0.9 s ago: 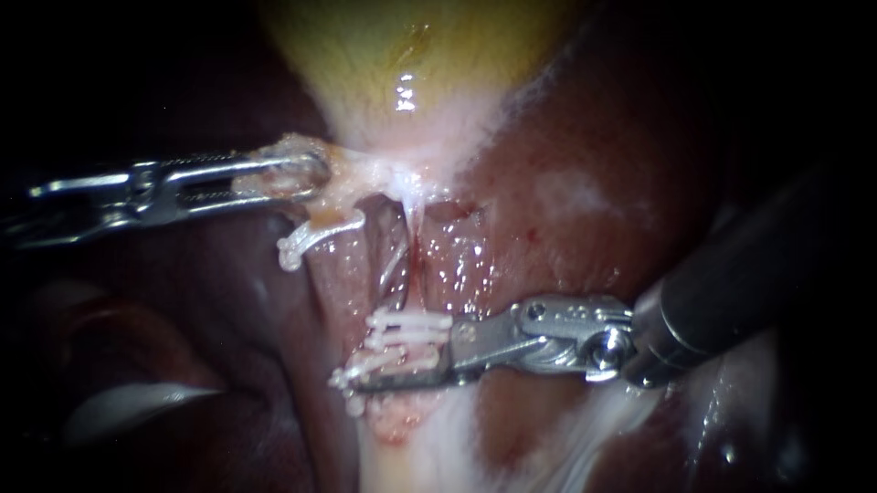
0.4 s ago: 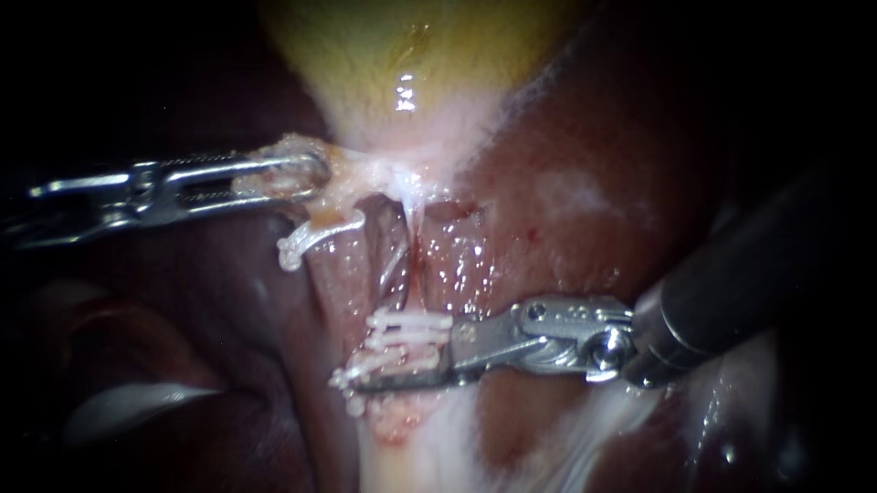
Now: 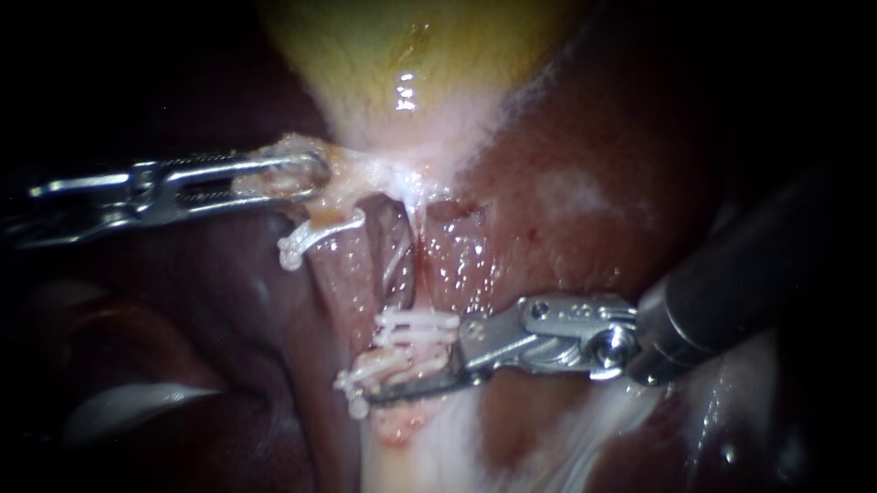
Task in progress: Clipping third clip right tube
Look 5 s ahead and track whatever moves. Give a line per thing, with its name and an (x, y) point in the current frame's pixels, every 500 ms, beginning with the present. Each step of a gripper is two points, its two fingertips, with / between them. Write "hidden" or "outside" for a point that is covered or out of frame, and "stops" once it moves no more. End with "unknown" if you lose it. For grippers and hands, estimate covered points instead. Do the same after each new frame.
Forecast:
white surgical clip: (414, 359) (451, 338) (467, 318) (482, 297) (456, 293) (429, 289) (426, 273) (424, 256) (419, 247) (411, 245) (404, 241)
right gripper: (369, 401)/(382, 326) (407, 381)/(415, 305) (419, 359)/(428, 287) (430, 337)/(441, 268) (405, 331)/(419, 266) (380, 326)/(396, 264) (377, 306)/(387, 249) (375, 287)/(377, 233) (369, 276)/(370, 225) (356, 266)/(362, 231) (348, 251)/(355, 236)

